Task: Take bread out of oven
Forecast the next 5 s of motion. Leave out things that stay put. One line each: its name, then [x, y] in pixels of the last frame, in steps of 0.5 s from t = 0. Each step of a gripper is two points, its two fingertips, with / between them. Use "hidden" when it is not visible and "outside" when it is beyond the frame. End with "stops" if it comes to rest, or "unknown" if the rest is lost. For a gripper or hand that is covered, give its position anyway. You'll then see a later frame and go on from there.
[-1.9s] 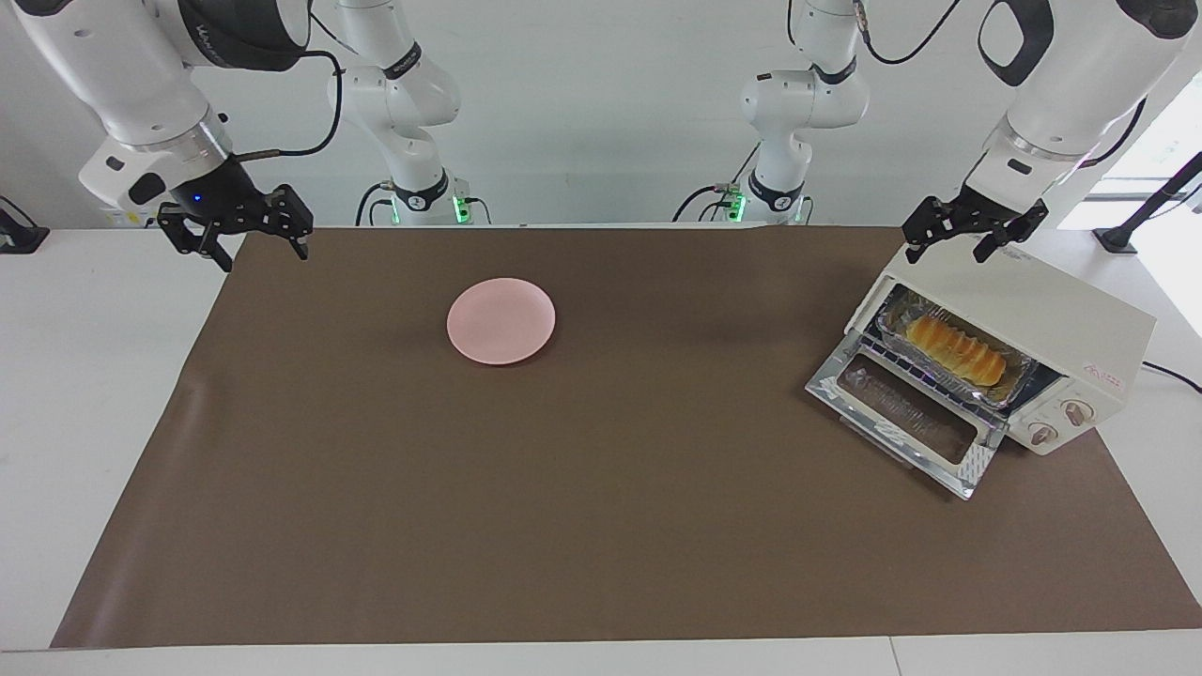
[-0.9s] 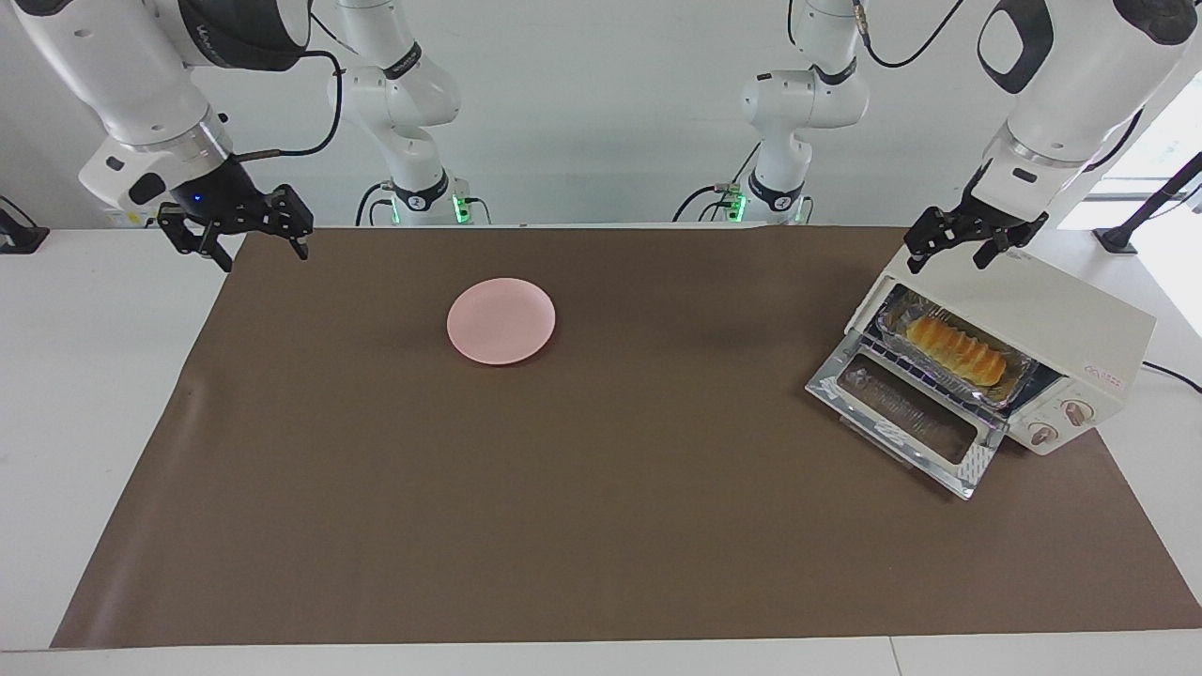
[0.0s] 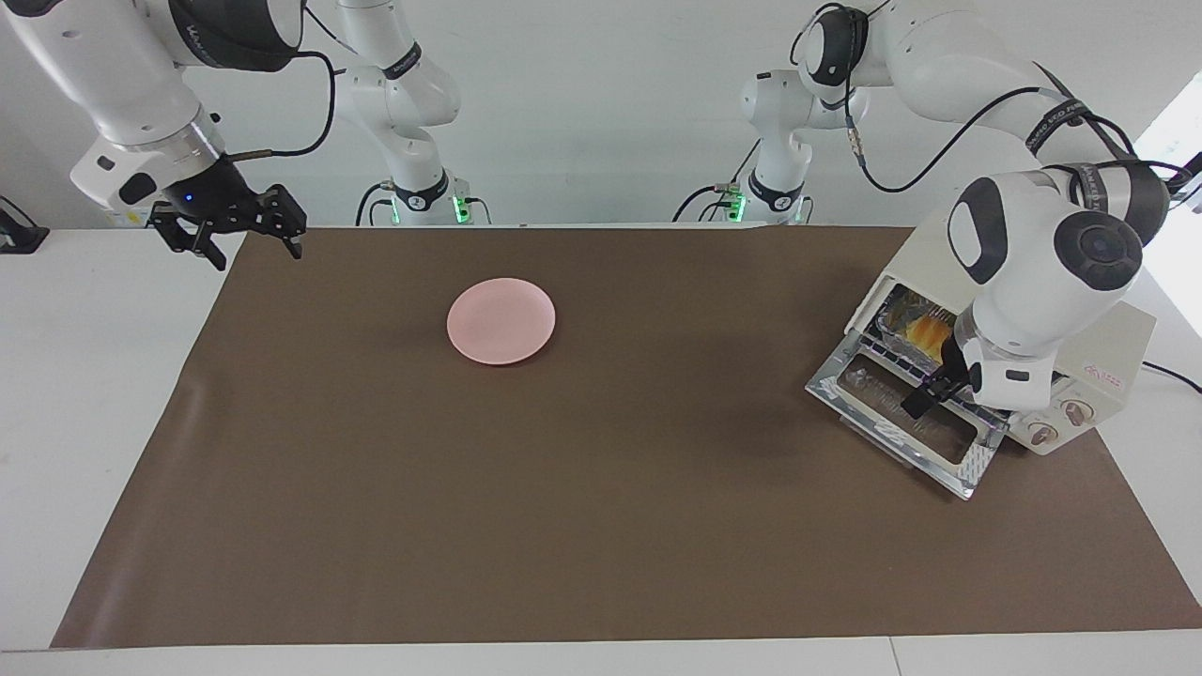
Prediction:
golden ridged bread loaf: [954, 349] [954, 349] [954, 349] [954, 355] [955, 385] [866, 403] [718, 404] [659, 405] stops
foil tray: [950, 347] [950, 347] [950, 347] [950, 352] [950, 378] [866, 392] [724, 392] [662, 392] stops
robot's left gripper: [915, 411]/[959, 376] [915, 401]/[954, 364] [898, 392]/[936, 358] [895, 388]/[924, 363] [913, 377]/[913, 377] [812, 401]/[813, 401] [647, 377]/[648, 377] [616, 381]/[626, 382] [667, 379]/[721, 372] [905, 316]/[957, 300] [895, 279]/[947, 264]
robot's right gripper: [226, 264]/[296, 254] [230, 264]/[300, 254] [267, 271]/[336, 258] [352, 292]/[416, 284] [394, 319]/[453, 313] [395, 320]/[454, 314] [395, 320]/[454, 315] [395, 320]/[454, 315] [397, 321]/[456, 316] [474, 332]/[530, 334] [556, 358]/[610, 366]

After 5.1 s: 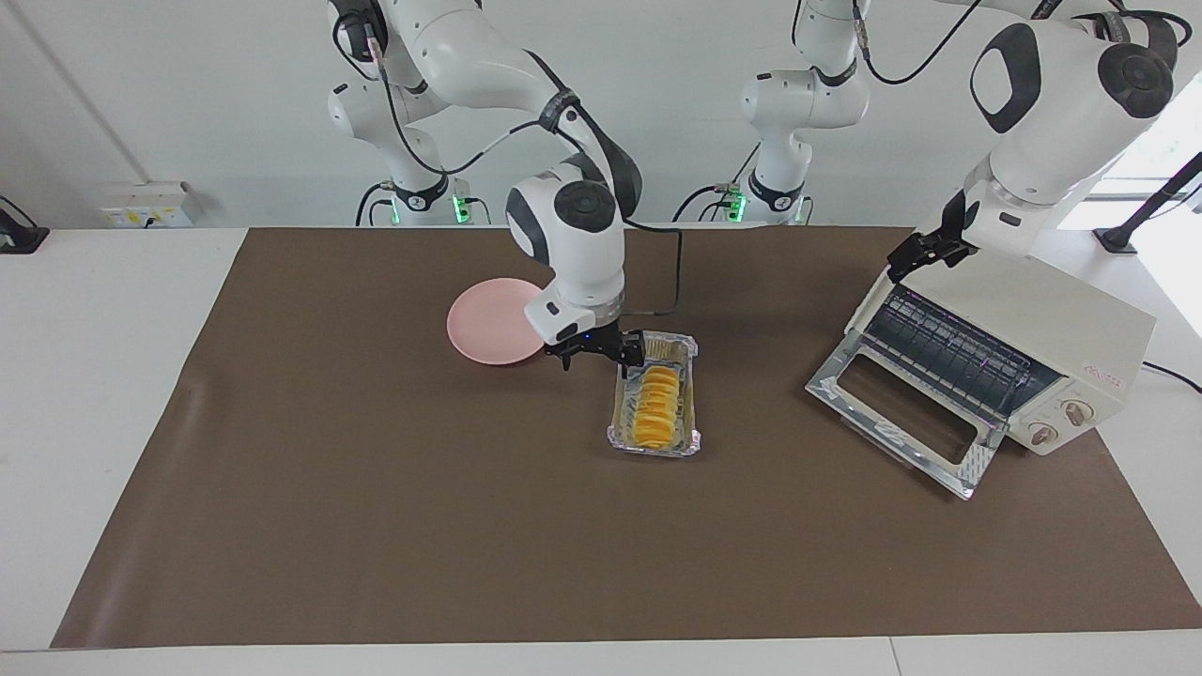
golden ridged bread loaf: [655, 407] [655, 407] [655, 407] [647, 410] [605, 421] [536, 448] [502, 468] stops
foil tray: [654, 392] [654, 392] [654, 392] [645, 396] [603, 406] [533, 434] [497, 455] stops
robot's right gripper: [570, 370]/[623, 377] [579, 400]/[630, 408] [594, 408]/[619, 412] [610, 414]/[611, 414] [571, 417]/[571, 417] [485, 453]/[486, 453] [441, 480]/[443, 480] [448, 483]/[450, 483] [422, 462]/[465, 461] [457, 441]/[513, 444] [463, 448]/[517, 452]

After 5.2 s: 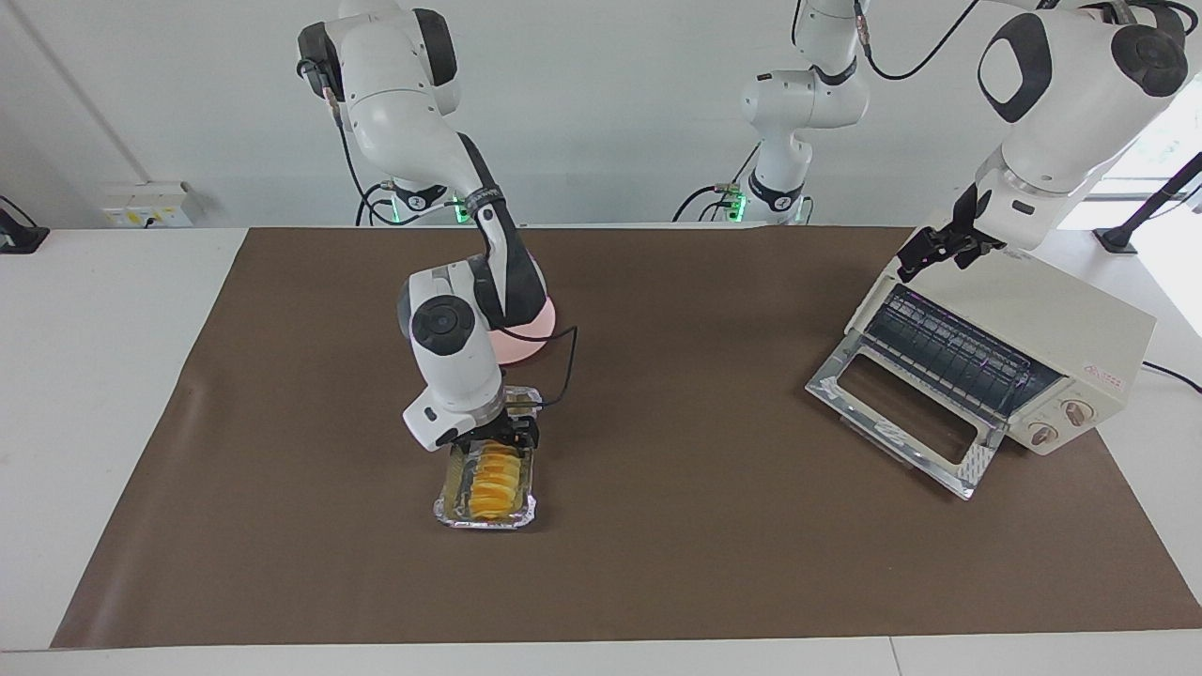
golden ridged bread loaf: [498, 469] [493, 473] [485, 473] [474, 429] [478, 358] [497, 321] [504, 324] stops
robot's right gripper: [467, 450]/[519, 453] [485, 457]/[505, 458] [486, 453]/[493, 453] [479, 409]/[485, 410] [472, 330]/[479, 330] [498, 295]/[504, 295] [505, 310]/[510, 309] [499, 314]/[521, 313] [472, 305]/[523, 304] [337, 289]/[400, 279] [299, 246]/[363, 237]

